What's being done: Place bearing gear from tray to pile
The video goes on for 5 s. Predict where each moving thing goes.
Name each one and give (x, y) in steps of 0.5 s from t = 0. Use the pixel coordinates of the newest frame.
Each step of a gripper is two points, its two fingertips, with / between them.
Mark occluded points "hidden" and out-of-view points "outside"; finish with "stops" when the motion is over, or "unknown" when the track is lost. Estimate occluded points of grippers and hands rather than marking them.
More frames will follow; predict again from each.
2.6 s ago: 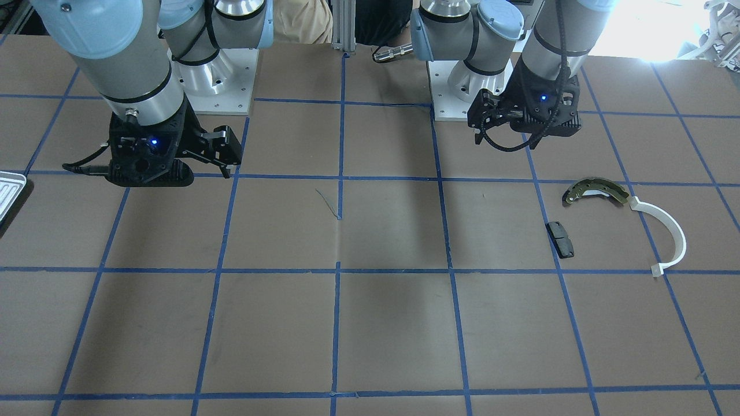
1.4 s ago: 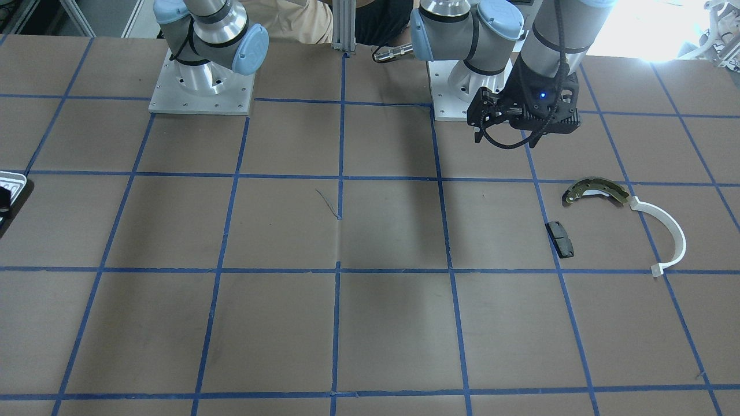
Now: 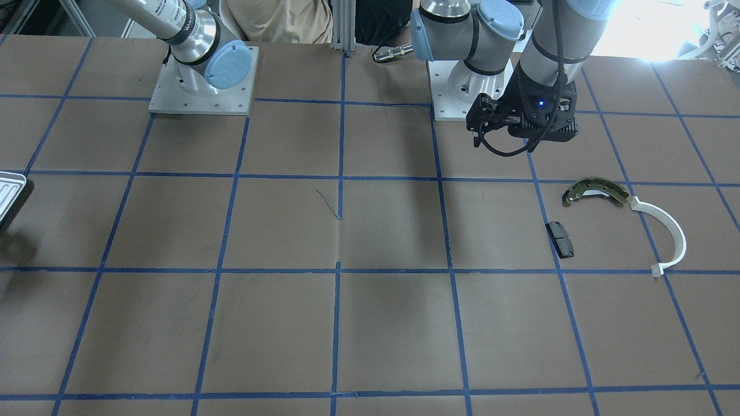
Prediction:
robot's left gripper: (526, 150)/(477, 146) (526, 151)/(477, 147) (524, 152)/(476, 148) (524, 152)/(476, 148) (523, 153)/(475, 148) (523, 154)/(475, 149) (522, 154)/(474, 150) (520, 161)/(473, 158) (508, 171)/(462, 171) (456, 185)/(412, 183) (405, 204)/(363, 198)
robot's right gripper: outside outside outside outside (30, 241)/(17, 243) (172, 243)/(160, 243) (303, 222)/(292, 221) (346, 219)/(336, 217) (319, 232)/(281, 233) (187, 243)/(140, 246) (61, 219)/(11, 230)

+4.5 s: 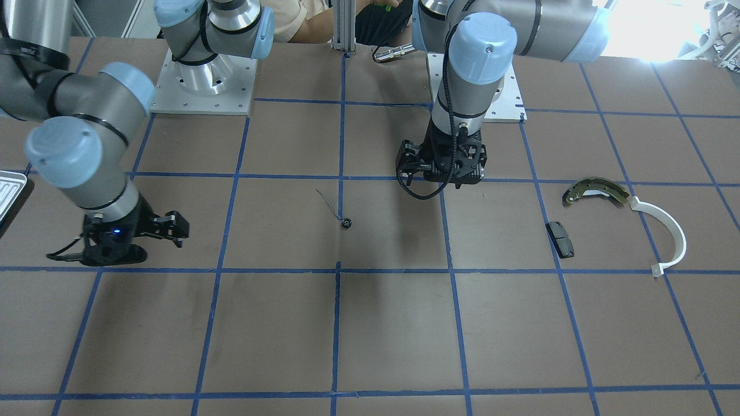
robot's left gripper: (452, 187)/(408, 184) (402, 205)/(361, 199) (377, 220)/(339, 212) (369, 224)/(333, 215) (363, 225)/(335, 218) (361, 227)/(336, 221) (357, 228)/(344, 225) (387, 239)/(377, 236) (458, 251)/(448, 248) (516, 245)/(505, 243) (582, 238)/(572, 235)
robot's right gripper: (177, 242)/(130, 246) (53, 217)/(3, 228) outside outside outside outside outside outside outside (124, 235)/(109, 237) (263, 225)/(250, 224)

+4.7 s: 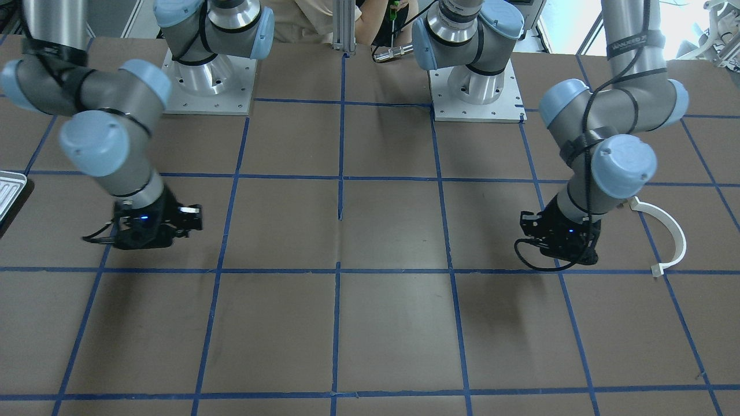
robot's left gripper: (540, 244)/(529, 241) (594, 235)/(583, 232) (593, 229)/(583, 227) (593, 228)/(584, 225) (610, 232)/(582, 225) (590, 244)/(549, 237) (485, 244)/(443, 237) (401, 224)/(360, 219) (379, 227)/(341, 222) (371, 232)/(345, 229) (361, 232)/(353, 231)
robot's right gripper: (177, 234)/(163, 235) (298, 223)/(285, 222) (358, 217)/(345, 216) (356, 223)/(327, 220) (302, 222)/(254, 221) (215, 195)/(153, 197) (193, 146)/(126, 147) (203, 135)/(140, 140) (203, 145)/(141, 150) (204, 147)/(142, 151) (204, 144)/(143, 145)

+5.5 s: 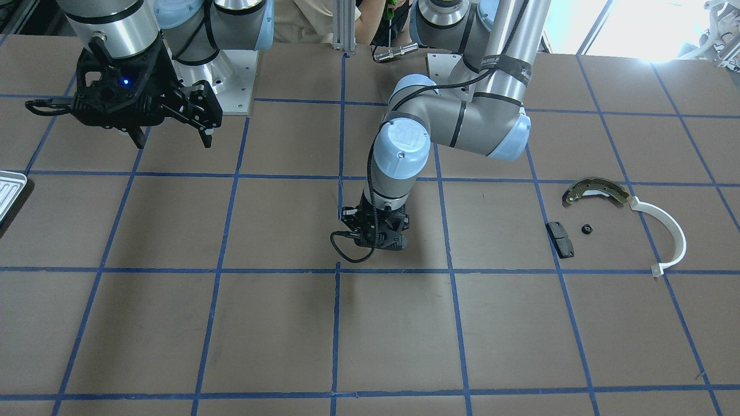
robot's left gripper: (373, 238)/(365, 237) (481, 253)/(472, 252) (595, 245)/(587, 244) (624, 235)/(617, 234) (615, 235)/(608, 234) (610, 236)/(603, 234) (607, 234)/(600, 233) (606, 231)/(599, 229) (618, 231)/(597, 227) (632, 234)/(599, 229) (595, 219)/(547, 213)

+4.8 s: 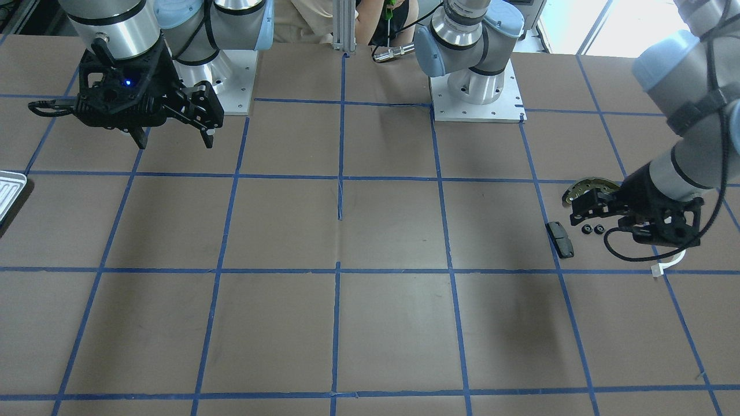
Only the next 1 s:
robot's left gripper: (618, 227)/(574, 222) (554, 192)/(503, 183) (525, 145)/(473, 136)

